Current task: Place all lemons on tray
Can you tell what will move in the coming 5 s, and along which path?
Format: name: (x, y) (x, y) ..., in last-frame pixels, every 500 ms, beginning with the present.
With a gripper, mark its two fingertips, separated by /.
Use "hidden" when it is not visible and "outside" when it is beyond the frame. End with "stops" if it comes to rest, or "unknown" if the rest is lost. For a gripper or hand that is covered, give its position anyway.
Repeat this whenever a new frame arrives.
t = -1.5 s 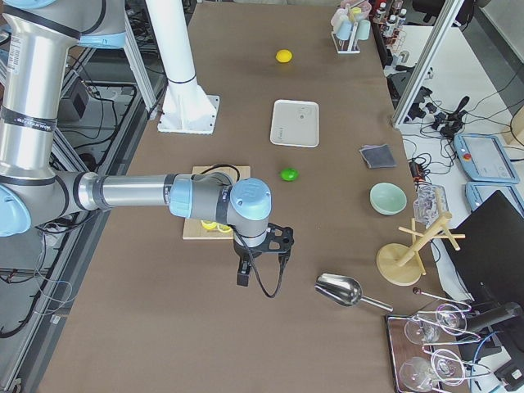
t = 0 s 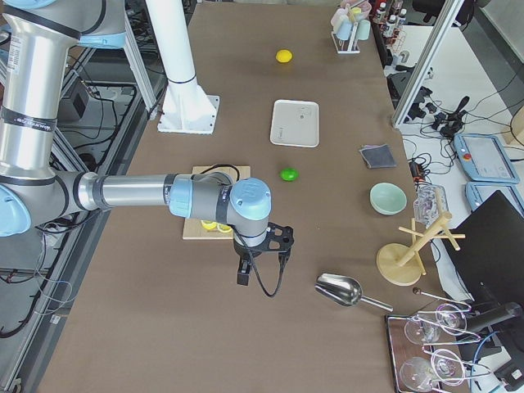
left gripper: (242, 284)/(244, 277) (246, 281)/(247, 273) (250, 278)/(251, 270) (266, 263)/(266, 256) (284, 245)/(282, 237) (294, 225)/(291, 218) (293, 205)/(291, 198) (293, 185)/(291, 179) (292, 174)/(290, 168) (291, 177)/(290, 169) (291, 180)/(289, 170)

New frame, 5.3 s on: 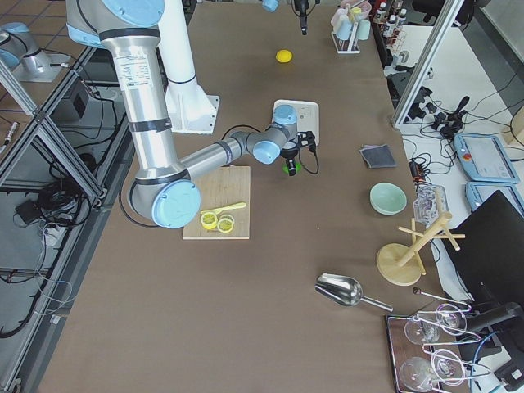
green lemon: (292, 168) (296, 157) (301, 145) (302, 139) (303, 135) (303, 131) (303, 126) (302, 121) (301, 118) (298, 118) (295, 123)
yellow lemon: (284, 56) (284, 56) (284, 56) (284, 56) (284, 56) (284, 56) (294, 63) (304, 70) (309, 79) (308, 88) hidden
left gripper: (292, 175)/(291, 165) (297, 165)/(295, 153) (302, 154)/(300, 142) (303, 148)/(302, 136) (303, 144)/(302, 132) (304, 139)/(302, 128) (303, 135)/(302, 123) (303, 130)/(301, 118) (301, 126)/(300, 115) (298, 127)/(298, 115) (295, 131)/(295, 120)
right gripper: (305, 34)/(305, 31) (298, 42)/(298, 38) (291, 50)/(292, 46) (288, 54)/(289, 49) (285, 58)/(286, 51) (282, 62)/(283, 53) (291, 69)/(293, 60) (302, 75)/(303, 66) (307, 85)/(309, 76) (305, 95)/(307, 86) (299, 102)/(301, 93)

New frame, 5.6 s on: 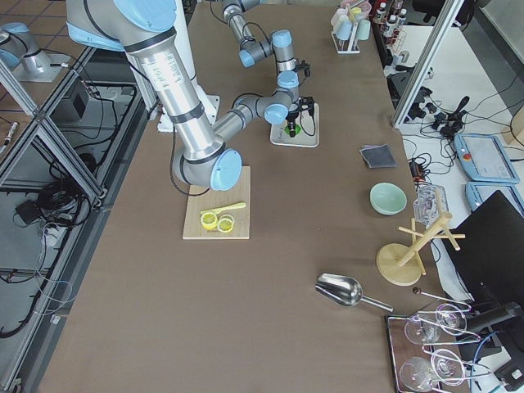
left gripper: (292, 137)/(292, 126) (300, 134)/(299, 125) (307, 131)/(305, 123) (320, 143)/(319, 137) (326, 168)/(325, 162) (327, 198)/(326, 192) (319, 224)/(317, 217) (309, 250)/(308, 243) (300, 276)/(299, 269) stops
right gripper: (292, 111)/(293, 101) (294, 105)/(295, 96) (296, 100)/(297, 92) (310, 78)/(311, 72) (319, 52)/(320, 48) (324, 28)/(325, 24) outside outside outside outside outside

